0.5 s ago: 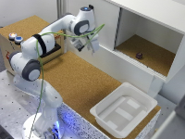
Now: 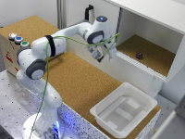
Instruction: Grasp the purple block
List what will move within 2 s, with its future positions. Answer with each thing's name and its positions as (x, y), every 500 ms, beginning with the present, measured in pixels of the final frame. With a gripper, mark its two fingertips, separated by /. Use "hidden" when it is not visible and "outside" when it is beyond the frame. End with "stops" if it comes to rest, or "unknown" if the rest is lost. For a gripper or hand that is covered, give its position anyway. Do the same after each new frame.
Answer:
gripper: (112, 57)/(105, 51) (127, 57)/(118, 52) (137, 54)/(129, 50) (141, 55)/(132, 50) (143, 55)/(134, 50)

